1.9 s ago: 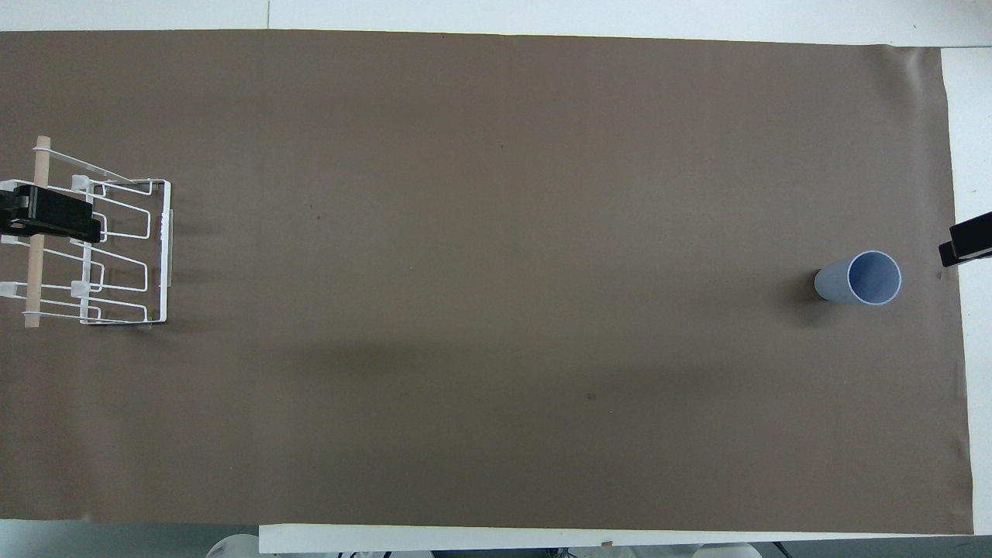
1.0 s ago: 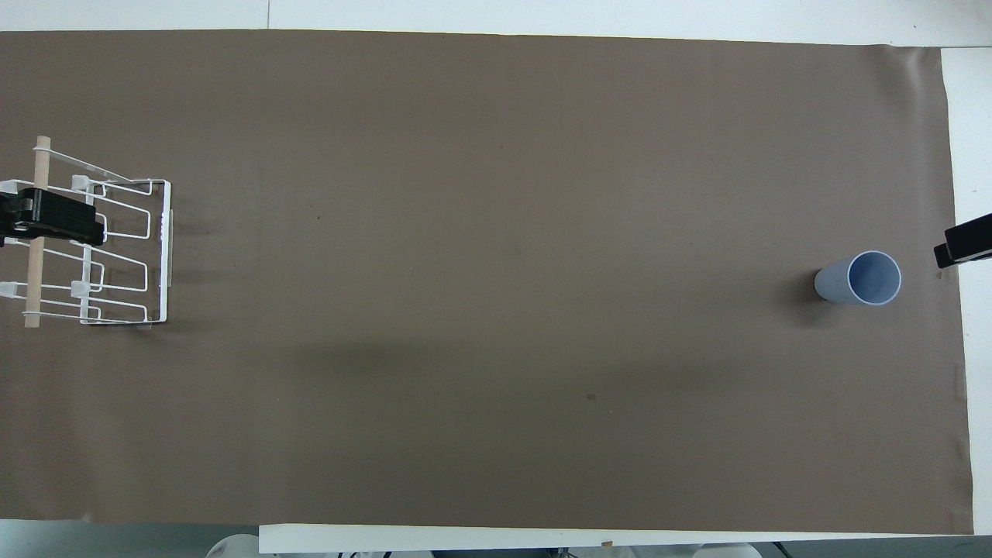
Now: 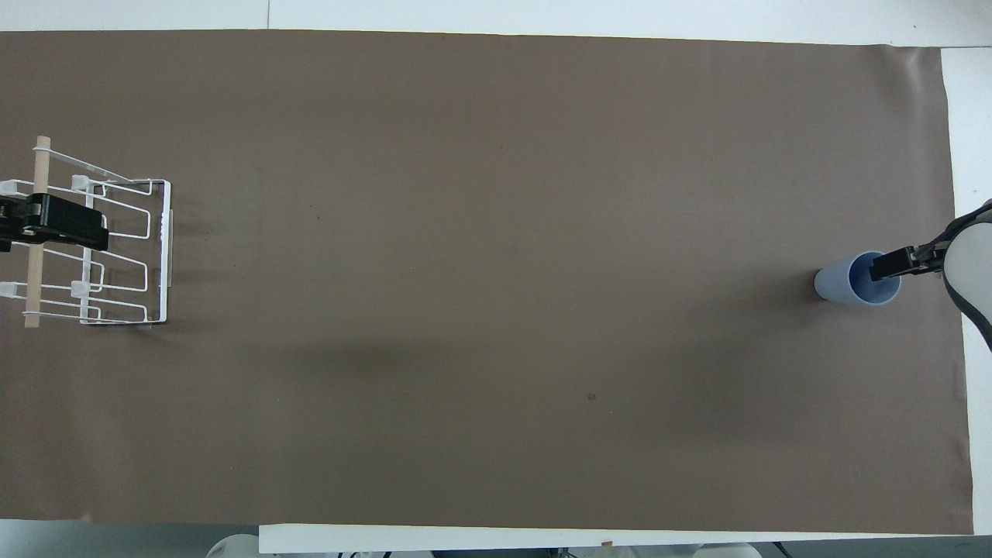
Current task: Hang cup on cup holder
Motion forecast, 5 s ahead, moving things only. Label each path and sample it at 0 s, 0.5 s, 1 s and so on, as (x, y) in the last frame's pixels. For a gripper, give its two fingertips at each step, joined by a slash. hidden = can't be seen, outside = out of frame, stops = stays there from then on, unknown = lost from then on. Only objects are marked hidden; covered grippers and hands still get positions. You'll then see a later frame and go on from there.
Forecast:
blue plastic cup: (859, 279) (859, 279) (859, 279) (856, 279) (804, 255) (659, 227) (530, 215) (439, 228) (422, 248) (415, 257) (418, 257)
robot's left gripper: (97, 239)/(6, 241) (98, 239)/(7, 241) (98, 240)/(7, 242) (98, 240)/(7, 243) (106, 253)/(16, 266) (161, 237)/(101, 303) (221, 224)/(205, 307) (214, 214)/(207, 298) (264, 207)/(253, 293) (357, 198)/(350, 277) (409, 210)/(403, 285)
robot's right gripper: (935, 264)/(875, 272) (916, 265)/(865, 274) (897, 272)/(857, 279) (876, 277)/(873, 277) (848, 260)/(845, 261) (664, 237)/(662, 237) (553, 223)/(552, 221) (454, 253)/(453, 251) (442, 267)/(440, 266) (437, 276)/(435, 275) (437, 277)/(435, 275)

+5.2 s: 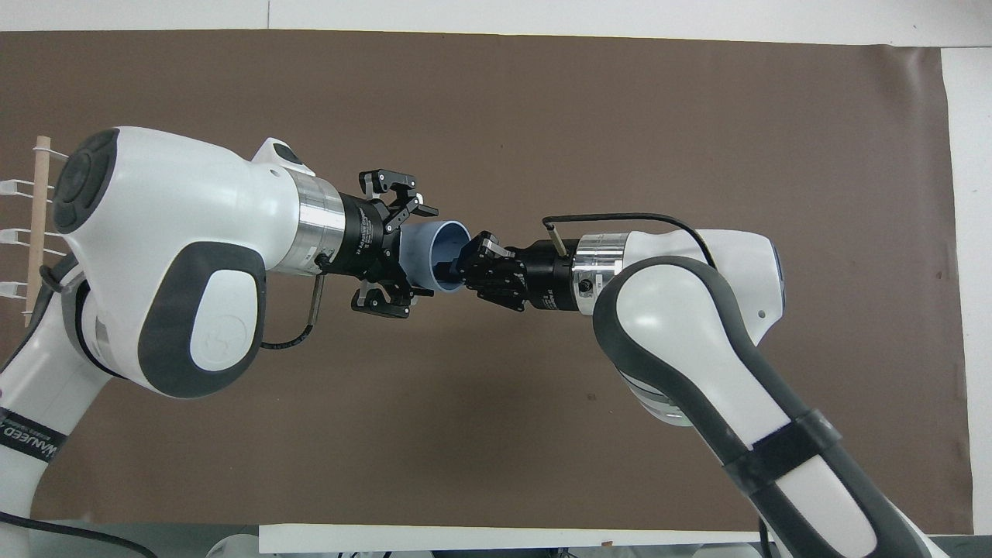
blue plastic cup: (423, 254) (429, 253) (434, 256) (438, 257) (401, 257) (242, 215) (108, 176) (63, 159) (46, 149) (69, 163) (97, 178)
robot's left gripper: (429, 213)/(425, 286) (437, 222)/(434, 284) (443, 226)/(438, 288) (445, 226)/(440, 288) (409, 225)/(396, 283) (265, 206)/(232, 256) (119, 159)/(95, 215) (42, 137)/(37, 198) (48, 130)/(42, 186) (67, 136)/(62, 190) (79, 127)/(72, 190)
robot's right gripper: (442, 274)/(440, 272) (445, 272)/(444, 270) (450, 280)/(437, 265) (499, 275)/(467, 238) (631, 260)/(590, 236) (780, 231)/(719, 225) (929, 231)/(847, 226) outside/(898, 245) outside/(904, 248) outside/(921, 255) outside/(929, 255)

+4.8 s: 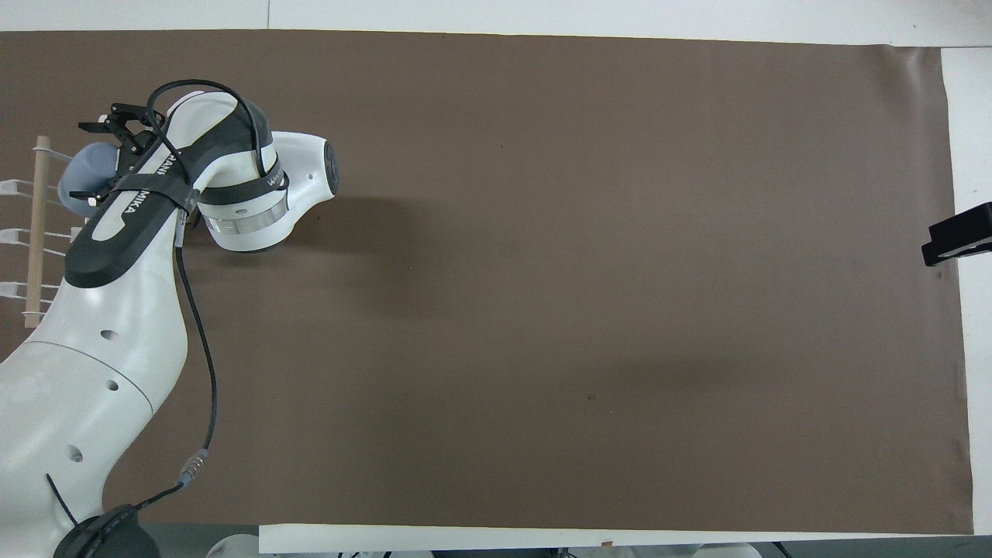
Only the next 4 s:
blue plastic cup: (96, 180) (98, 177) hidden (113, 191) stops
robot's left gripper: (79, 129)/(71, 192) (82, 124)/(75, 187) (40, 101)/(37, 173) outside outside outside (133, 200)/(45, 203) (133, 216)/(49, 212) (80, 203)/outside

